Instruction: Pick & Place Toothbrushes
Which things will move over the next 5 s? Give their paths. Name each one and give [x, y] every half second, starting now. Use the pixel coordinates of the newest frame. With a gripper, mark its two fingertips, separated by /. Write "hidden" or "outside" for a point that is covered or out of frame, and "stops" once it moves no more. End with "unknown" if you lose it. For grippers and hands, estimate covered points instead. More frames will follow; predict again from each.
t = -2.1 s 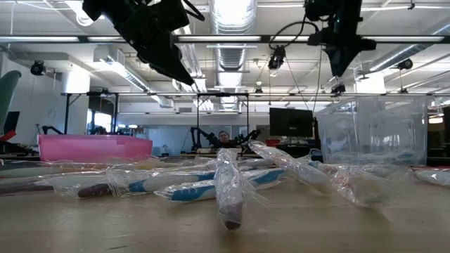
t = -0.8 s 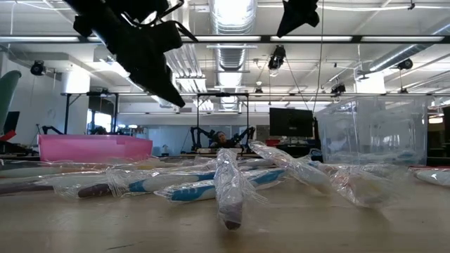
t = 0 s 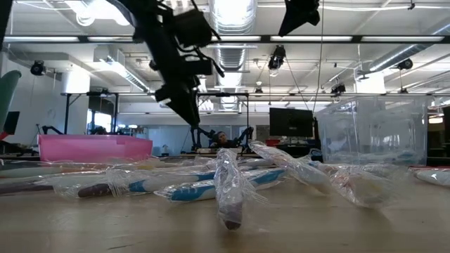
wrapped maroon and white toothbrush: [183, 163] [183, 163] [183, 163] [183, 163] [183, 163] [195, 130] [212, 93] [246, 46] [259, 20] [261, 21] [262, 14]
robot's left gripper: [196, 120]/[194, 124] [194, 148]/[190, 150] [187, 158]/[184, 159] [182, 170]/[179, 171] [182, 169]/[182, 169] [190, 136]/[189, 136] [210, 94]/[210, 95] [244, 43]/[244, 45] [256, 16]/[255, 18] outside/[254, 0] outside
robot's right gripper: [281, 36]/[281, 36] [281, 36]/[281, 36] [281, 36]/[281, 36] [281, 36]/[281, 36] [281, 36]/[281, 36] [291, 41]/[291, 41] [309, 36]/[309, 36] [325, 43]/[325, 43] [317, 41]/[317, 42] [313, 10]/[313, 11] [305, 4]/[300, 14]

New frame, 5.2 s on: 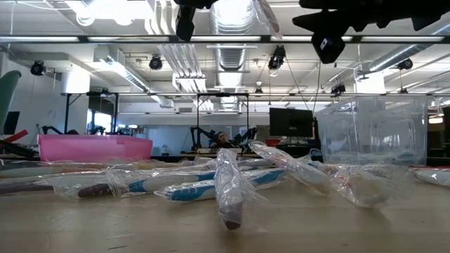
wrapped maroon and white toothbrush: [263, 11] [264, 12] [264, 13] [266, 13] [266, 15] [268, 13] [283, 11] [283, 13] [269, 3] [239, 3] [213, 3]
robot's left gripper: outside outside outside outside outside outside/[254, 1] outside outside outside outside outside
robot's right gripper: [298, 6]/[292, 22] [274, 6]/[267, 30] [261, 1]/[255, 20] [259, 13]/[258, 16] [258, 14]/[257, 18] [261, 11]/[260, 13] [272, 5]/[271, 7] [272, 6]/[271, 9] outside outside outside

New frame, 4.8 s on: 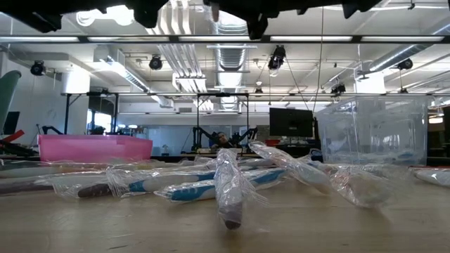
wrapped maroon and white toothbrush: [214, 4] [210, 3] [206, 3] [207, 3] [207, 4] [207, 4] [181, 17] [154, 30] [140, 73] [121, 109] [110, 126]
robot's left gripper: outside outside outside outside outside outside [188, 8]/[189, 8] [152, 26]/[153, 26] [138, 76]/[140, 76] [123, 115]/[125, 115] [107, 130]/[109, 130]
robot's right gripper: outside outside outside outside/[196, 1] [196, 2]/[197, 6] [246, 17]/[244, 28] [293, 29]/[295, 38] [296, 27]/[298, 34] [297, 30]/[299, 36] [298, 32]/[299, 38] [300, 42]/[303, 48]

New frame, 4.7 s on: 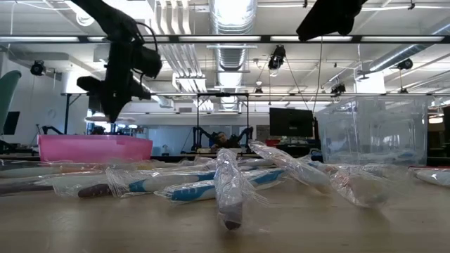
wrapped maroon and white toothbrush: [110, 120] [110, 130] [109, 141] [109, 146] stops
robot's left gripper: [108, 120]/[110, 120] [104, 134]/[106, 135] [108, 137]/[110, 138] [110, 139]/[114, 139] [109, 138]/[117, 139] [116, 117]/[124, 117] [143, 93]/[150, 90] [181, 69]/[185, 62] [184, 68]/[180, 65] [165, 97]/[161, 96] [151, 141]/[146, 142]
robot's right gripper: [298, 34]/[300, 40] [301, 43]/[303, 49] stops

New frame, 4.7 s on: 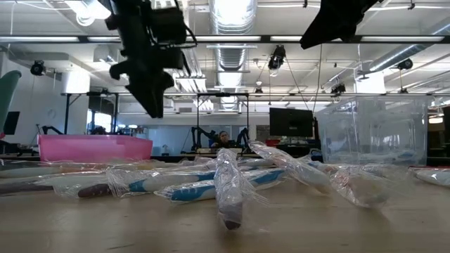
wrapped green and white toothbrush: [159, 166] [159, 166] [159, 166] [159, 166] [159, 166] [159, 159] [170, 130] [196, 85] [221, 40] [247, 18] [265, 8]
robot's left gripper: [158, 117]/[153, 117] [147, 150]/[141, 151] [140, 165]/[135, 166] [143, 168]/[139, 169] [142, 168]/[140, 169] [140, 166]/[138, 166] [160, 128]/[158, 128] [181, 84]/[180, 85] [215, 31]/[215, 32] [232, 9]/[232, 9] outside
robot's right gripper: [301, 45]/[302, 48] [301, 45]/[303, 49] [301, 45]/[304, 51] [302, 46]/[304, 52] [303, 48]/[304, 52] [303, 48]/[304, 51] [303, 49]/[304, 51] [307, 52]/[308, 56] [306, 51]/[308, 56] [289, 12]/[287, 25] [286, 6]/[282, 23]

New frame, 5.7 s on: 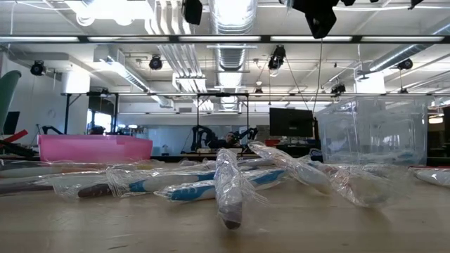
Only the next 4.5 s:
wrapped green and white toothbrush: [283, 1] hidden hidden [290, 1] [290, 2] [298, 2] [297, 4] [269, 9] [241, 17] [224, 20]
robot's right gripper: outside outside/[278, 0] outside outside outside outside outside [263, 0]/[263, 1] [235, 11]/[235, 12] [216, 11]/[216, 12]

